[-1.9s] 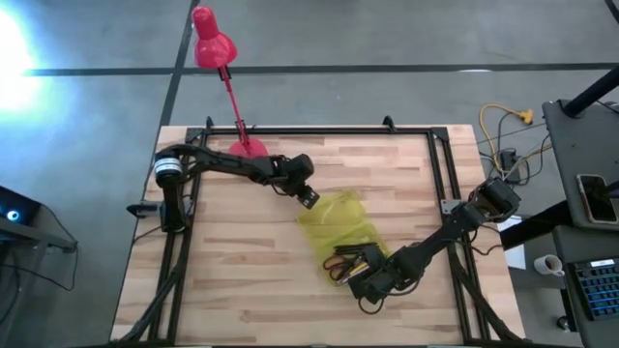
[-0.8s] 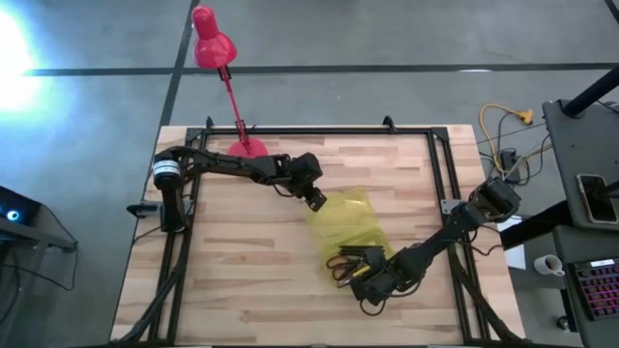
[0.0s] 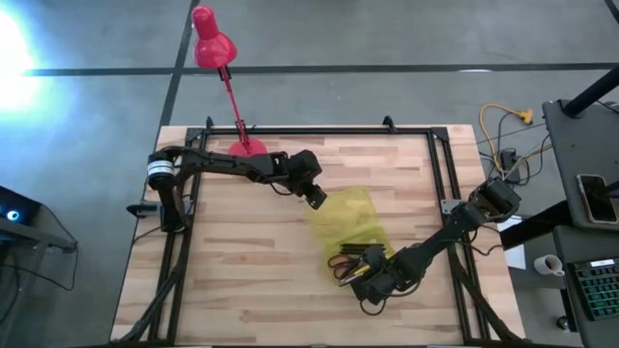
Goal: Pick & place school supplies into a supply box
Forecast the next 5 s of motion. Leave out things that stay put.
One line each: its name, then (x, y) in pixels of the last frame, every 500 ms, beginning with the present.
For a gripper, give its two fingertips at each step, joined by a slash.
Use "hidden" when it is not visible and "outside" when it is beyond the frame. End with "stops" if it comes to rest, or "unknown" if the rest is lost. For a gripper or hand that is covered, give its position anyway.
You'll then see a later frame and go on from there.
robot's left gripper: (320, 196)/(323, 199) (322, 194)/(326, 196) (329, 194)/(332, 196) (333, 209)/(336, 211) (335, 219)/(338, 222) (338, 226)/(340, 229) (339, 238)/(341, 241) (336, 249)/(339, 252) (340, 249)/(343, 252) (351, 236)/(352, 240) (333, 218)/(336, 223)
robot's right gripper: (366, 279)/(369, 277) (367, 275)/(370, 273) (363, 267)/(365, 265) (359, 258)/(362, 257) (357, 258)/(359, 256) (352, 259)/(354, 257) (361, 271)/(362, 268) (378, 268)/(380, 266) (371, 260)/(374, 258) (377, 239)/(379, 237) (397, 219)/(399, 217)

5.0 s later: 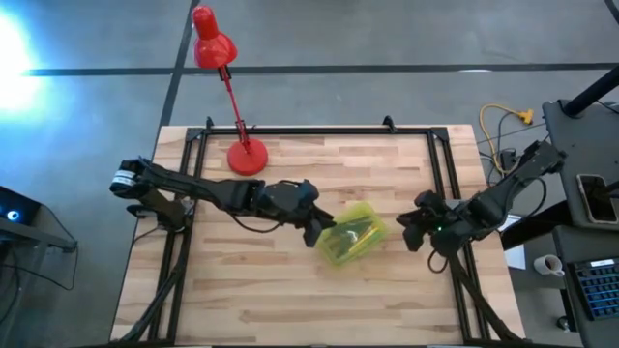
robot's left gripper: (333, 218)/(336, 223) (341, 222)/(342, 226) (326, 216)/(326, 220) (270, 198)/(268, 202) (250, 202)/(248, 207) (251, 199)/(250, 203) (258, 204)/(257, 208) (260, 209)/(260, 213) (260, 213)/(261, 217) stops
robot's right gripper: (397, 219)/(399, 217) (403, 220)/(404, 218) (377, 225)/(376, 223) (381, 202)/(381, 199) (390, 194)/(390, 192) stops

